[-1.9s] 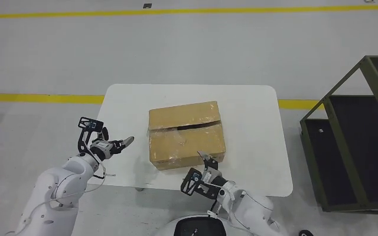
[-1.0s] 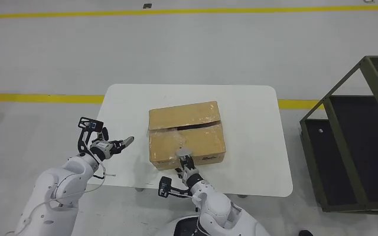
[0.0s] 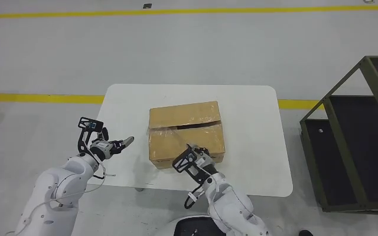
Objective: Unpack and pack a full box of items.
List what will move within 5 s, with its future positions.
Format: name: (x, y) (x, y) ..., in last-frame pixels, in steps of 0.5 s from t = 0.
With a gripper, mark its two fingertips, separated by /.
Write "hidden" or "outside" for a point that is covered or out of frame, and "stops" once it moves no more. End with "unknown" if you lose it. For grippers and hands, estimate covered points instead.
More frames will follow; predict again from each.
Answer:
clear packing tape strip: (169, 134) (174, 127) (177, 127) (179, 126) (181, 126) (183, 126) (186, 126) stops
robot's right gripper: (187, 144)/(187, 144) (192, 128)/(192, 128) (194, 128)/(194, 127) (200, 115)/(200, 115) (209, 117)/(209, 117) (214, 120)/(214, 120) (216, 122)/(216, 122) (216, 124)/(216, 124) (213, 122)/(217, 121) (207, 122)/(230, 117) (222, 118)/(241, 114)

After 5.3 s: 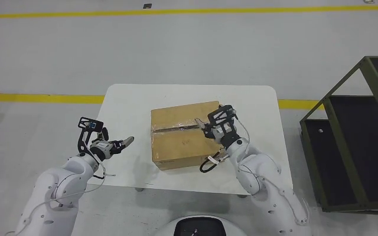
robot's right gripper: (194, 123)/(222, 108) (200, 117)/(201, 117) (201, 119)/(201, 119) (185, 115)/(186, 114) (173, 123)/(173, 123) (172, 120)/(172, 120) (176, 123)/(177, 123) (196, 121)/(197, 121) (219, 119)/(219, 118) (238, 115)/(238, 115) (273, 133)/(277, 133)

